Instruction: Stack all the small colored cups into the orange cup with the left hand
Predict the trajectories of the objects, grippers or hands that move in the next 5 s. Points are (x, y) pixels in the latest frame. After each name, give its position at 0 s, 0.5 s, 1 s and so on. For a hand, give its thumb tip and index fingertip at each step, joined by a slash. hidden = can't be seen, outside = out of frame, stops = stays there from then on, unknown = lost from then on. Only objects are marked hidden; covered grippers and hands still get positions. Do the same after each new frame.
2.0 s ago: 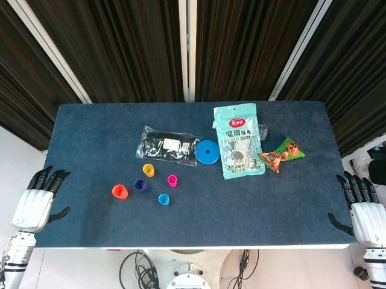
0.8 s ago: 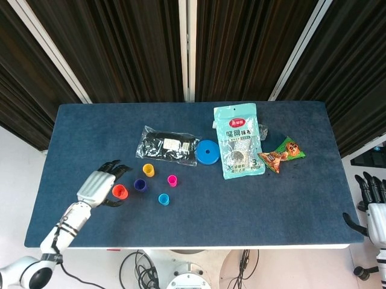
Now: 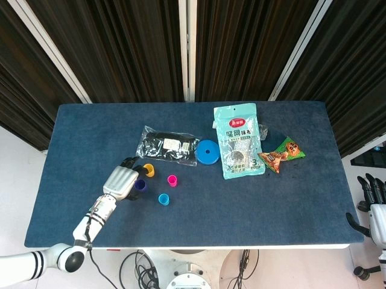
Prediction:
purple cup: (141, 185) (141, 185) (141, 185) (138, 179) (115, 188) (117, 190) (119, 191) (119, 191) hidden hidden hidden
left robot hand: (138, 196)/(148, 172) (138, 194)/(146, 176) (139, 192)/(145, 177) (138, 185)/(142, 169) (116, 194)/(118, 180) (118, 195)/(121, 181) (121, 194)/(127, 175) (140, 181)/(146, 163) (148, 179)/(154, 163) (145, 178)/(152, 164) (148, 175)/(152, 162)
right robot hand: (347, 213)/(358, 176) (349, 213)/(360, 177) (349, 213)/(359, 177) (349, 212)/(359, 176) (347, 212)/(359, 176) (349, 213)/(361, 176) (349, 213)/(360, 176) (350, 213)/(362, 178) (355, 214)/(367, 179) (353, 216)/(364, 180) (353, 216)/(364, 180)

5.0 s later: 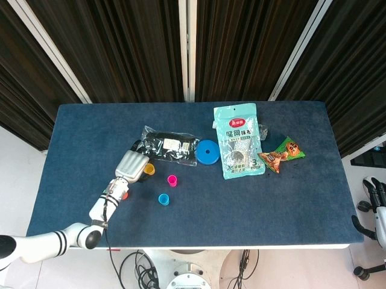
yellow cup: (149, 169) (128, 178) (116, 189) (118, 191) hidden (119, 191) (119, 191) (119, 191) (119, 191) (119, 191) hidden
light blue cup: (164, 199) (164, 199) (164, 199) (164, 199) (164, 199) (164, 199) (164, 199) (164, 199) (163, 199) (153, 193) (125, 187)
left robot hand: (148, 175)/(152, 162) (128, 184)/(131, 170) (116, 195)/(118, 182) (115, 198)/(122, 177) (137, 201)/(146, 181) (156, 205)/(167, 187) (160, 206)/(171, 191) (162, 206)/(172, 193) (163, 205)/(172, 192) (153, 199)/(160, 187) (126, 193)/(130, 180)
right robot hand: (353, 216)/(364, 180) (353, 214)/(364, 179) (353, 215)/(364, 179) (353, 215)/(364, 179) (356, 214)/(367, 178) (359, 214)/(371, 179) (362, 216)/(374, 181) (363, 215)/(375, 180) (363, 216)/(375, 181) (362, 215)/(374, 180) (360, 214)/(373, 179)

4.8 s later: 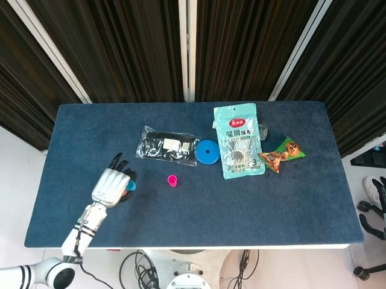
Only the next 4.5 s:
light blue cup: (130, 185) (117, 190) (118, 191) (119, 191) (119, 191) (119, 191) (119, 191) hidden (119, 191) (119, 191)
pink cup: (173, 181) (173, 181) (173, 181) (173, 181) (173, 181) (173, 181) (171, 182) (157, 179) (130, 185) (115, 190)
left robot hand: (130, 192)/(135, 179) (119, 196)/(122, 182) (123, 194)/(131, 172) (149, 193)/(159, 169) (166, 191)/(176, 171) (168, 189)/(177, 172) (169, 187)/(175, 175) (154, 184)/(158, 171) (128, 190)/(130, 177) (112, 196)/(114, 183)
right robot hand: (361, 214)/(373, 179) (360, 214)/(372, 179) (360, 214)/(372, 178) (359, 215)/(371, 179) (360, 215)/(372, 180) (362, 215)/(374, 180) (362, 216)/(373, 181) (361, 215)/(372, 180) (356, 214)/(366, 179) (353, 214)/(363, 179)

